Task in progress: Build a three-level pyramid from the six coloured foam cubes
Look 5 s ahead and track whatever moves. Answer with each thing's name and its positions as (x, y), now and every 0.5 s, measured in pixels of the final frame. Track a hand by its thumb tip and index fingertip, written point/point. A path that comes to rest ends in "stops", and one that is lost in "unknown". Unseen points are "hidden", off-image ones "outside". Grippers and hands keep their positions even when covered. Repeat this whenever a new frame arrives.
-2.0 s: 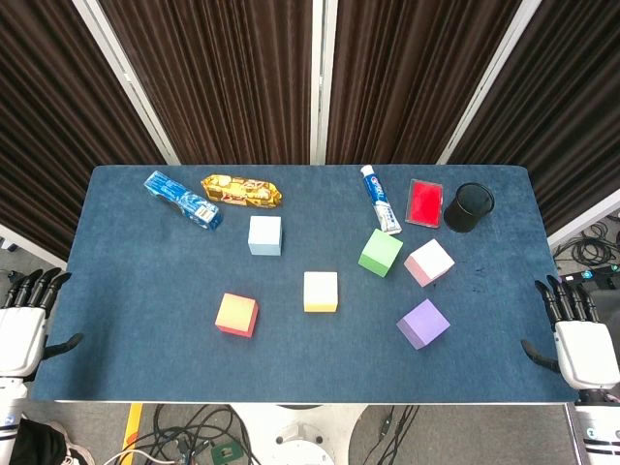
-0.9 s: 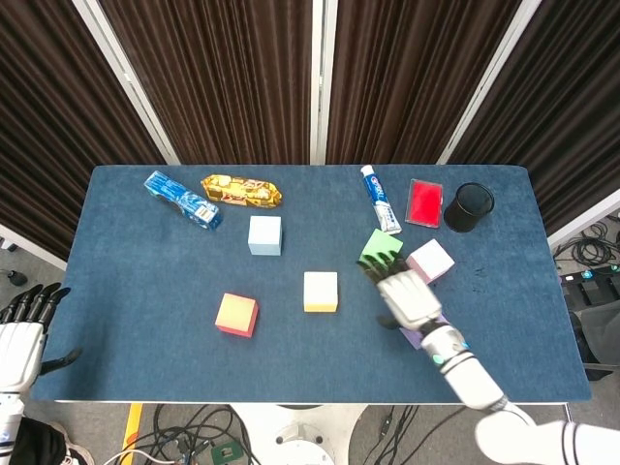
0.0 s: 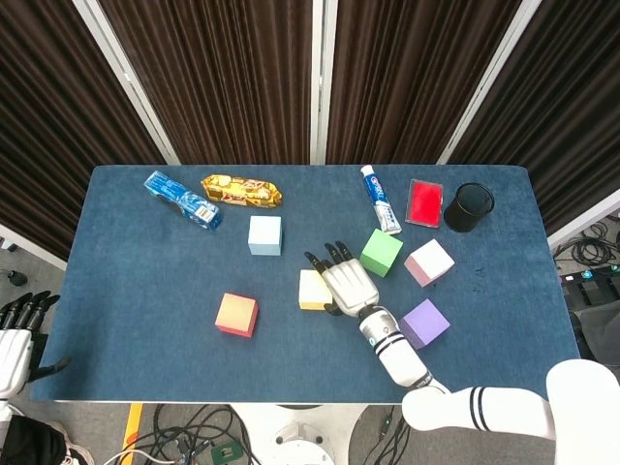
green foam cube: (381, 253) (381, 253) (381, 253) (381, 253) (381, 253) (380, 252) (376, 249) (371, 245) (368, 267) (352, 278) (342, 280)
left robot hand: (71, 358)/(59, 296) (69, 358)/(58, 296) (69, 357)/(58, 295) (68, 358)/(57, 294) (68, 358)/(58, 294) (64, 357)/(53, 295) (62, 357)/(51, 295) (64, 349)/(50, 288) (65, 342)/(52, 281) stops
right robot hand: (325, 305)/(305, 253) (321, 297)/(301, 245) (324, 298)/(303, 246) (347, 289)/(331, 230) (380, 276)/(386, 217) (385, 268)/(398, 211) (375, 263)/(390, 208) (375, 262)/(378, 202) (376, 281)/(361, 224) (362, 292)/(339, 238) (351, 293)/(328, 238)

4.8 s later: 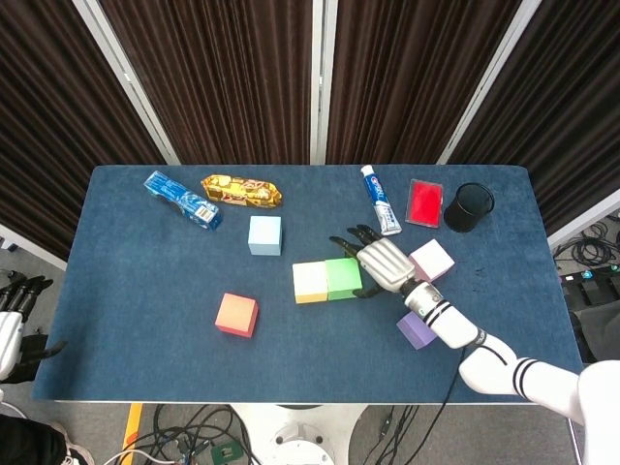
green foam cube: (344, 279) (338, 281) (337, 281) (336, 281) (334, 282) stops
left robot hand: (66, 342)/(52, 281) (67, 345)/(53, 284) (67, 346)/(54, 285) (67, 346)/(54, 285) (66, 346)/(53, 285) (65, 346)/(52, 285) (69, 348)/(57, 286) (132, 348)/(137, 286) (179, 340)/(195, 281) (210, 337)/(233, 280) (222, 336)/(245, 278)
right robot hand: (353, 292)/(329, 237) (347, 294)/(325, 241) (346, 294)/(324, 240) (346, 293)/(324, 240) (343, 294)/(322, 241) (343, 297)/(321, 243) (348, 294)/(327, 233) (392, 263)/(391, 190) (426, 271)/(433, 193) (435, 275)/(443, 198) (438, 272)/(447, 198)

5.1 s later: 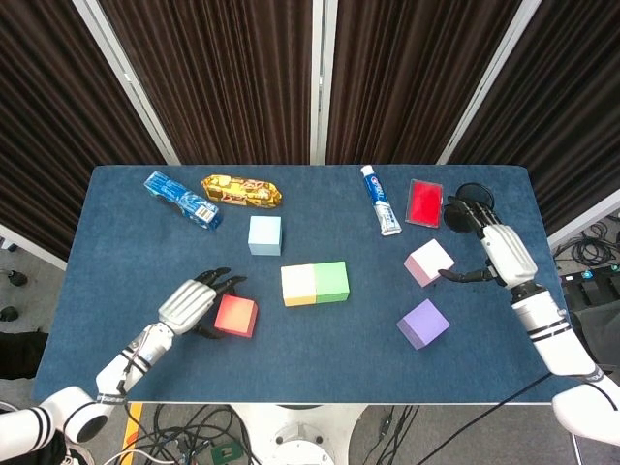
red-orange foam cube: (236, 316) (230, 300) (234, 288) (251, 290) (255, 290) (260, 290) (262, 290) stops
left robot hand: (224, 336)/(246, 278) (224, 318)/(234, 261) (231, 304)/(231, 248) (249, 305)/(251, 250) (253, 305)/(255, 250) (257, 306)/(260, 250) (260, 306)/(263, 250) (263, 308)/(267, 252) stops
right robot hand: (439, 271)/(448, 198) (442, 270)/(452, 196) (446, 270)/(455, 196) (453, 271)/(460, 197) stops

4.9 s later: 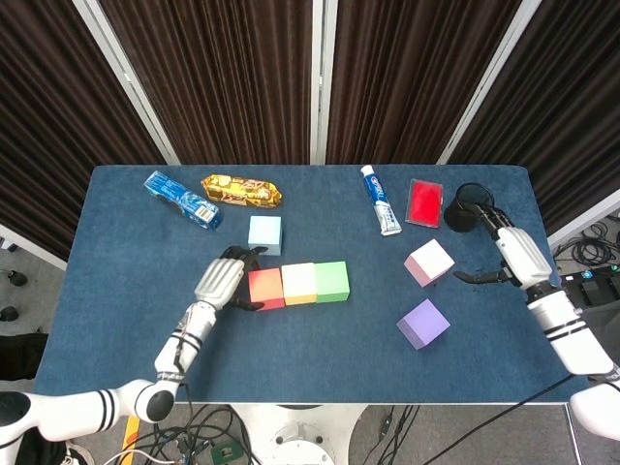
left robot hand: (264, 305)/(267, 248) (265, 303)/(268, 248) (265, 305)/(268, 251) (266, 307)/(269, 249) (268, 308)/(272, 247) (273, 305)/(277, 244) (273, 307)/(277, 245) (262, 313)/(263, 247) (174, 298)/(161, 229) (127, 277)/(104, 209) (121, 288)/(98, 222)
right robot hand: (454, 273)/(460, 201) (454, 273)/(460, 201) (454, 273)/(460, 201) (454, 273)/(460, 201) (455, 273)/(461, 201) (457, 273)/(462, 201) (457, 272)/(462, 201) (453, 271)/(458, 201) (435, 286)/(427, 216) (379, 297)/(362, 235) (357, 296)/(337, 240)

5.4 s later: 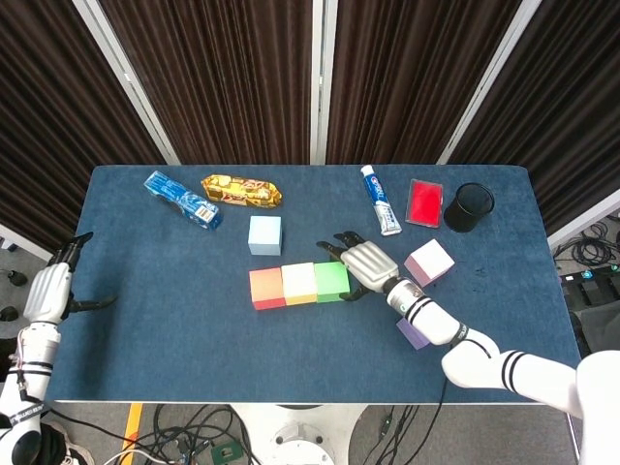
right robot hand: (340, 295)/(317, 243) (340, 291)/(316, 240) (339, 290)/(314, 239) (340, 289)/(313, 240) (344, 290)/(316, 242) (345, 291)/(314, 243) (339, 289)/(311, 240) (336, 291)/(307, 241) (333, 292)/(304, 242) stops

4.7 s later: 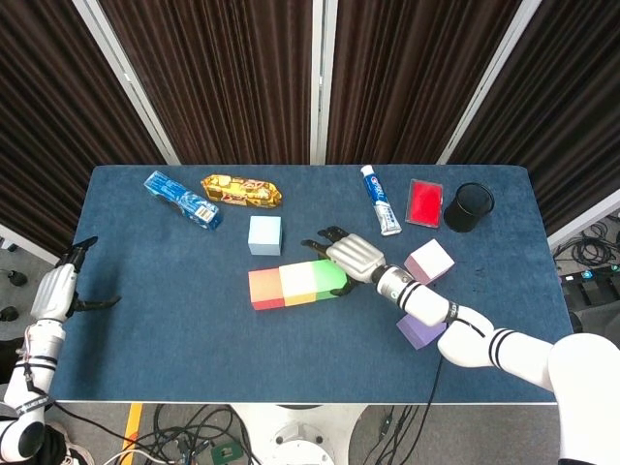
light blue foam cube: (264, 235) (264, 235) (264, 235) (264, 235) (264, 235) (264, 235) (264, 236) (266, 234) (275, 241) (285, 267) (280, 273)
left robot hand: (120, 296)/(97, 237) (120, 297)/(97, 238) (116, 294)/(92, 233) (115, 289)/(89, 226) (86, 306)/(48, 245) (76, 309)/(39, 248) (72, 309)/(34, 250) (75, 307)/(38, 247) (79, 311)/(47, 248) (87, 317)/(64, 255) (88, 320)/(66, 256)
right robot hand: (330, 292)/(301, 242) (334, 295)/(301, 245) (337, 286)/(306, 231) (338, 264)/(318, 201) (289, 257)/(267, 198) (273, 253)/(258, 198) (266, 249)/(253, 199) (270, 247)/(249, 192) (282, 255)/(253, 197) (294, 282)/(258, 228) (289, 286)/(252, 235)

